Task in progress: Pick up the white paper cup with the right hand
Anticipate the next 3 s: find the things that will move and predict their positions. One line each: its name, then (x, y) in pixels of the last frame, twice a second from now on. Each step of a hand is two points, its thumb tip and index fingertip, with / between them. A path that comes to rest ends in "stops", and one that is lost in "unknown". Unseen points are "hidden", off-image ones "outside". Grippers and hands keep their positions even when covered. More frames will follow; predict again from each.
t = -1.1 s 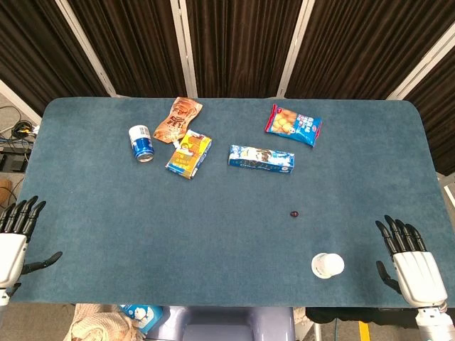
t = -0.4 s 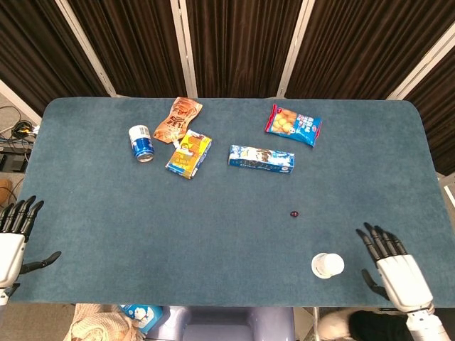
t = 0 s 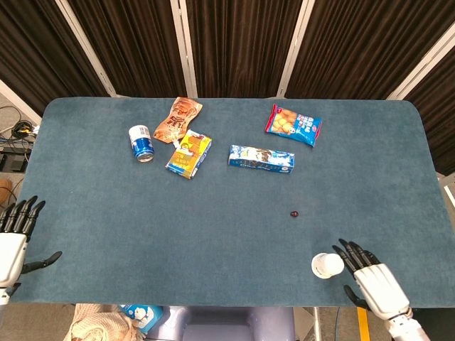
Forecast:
white paper cup: (328, 265) (328, 265) (330, 267) (330, 269) (321, 250) (305, 230) (300, 217)
right robot hand: (346, 286)/(333, 246) (334, 286)/(319, 249) (332, 282)/(322, 257) (331, 278)/(324, 260) (323, 259)/(317, 242) (307, 239)/(301, 221) (301, 225)/(296, 208)

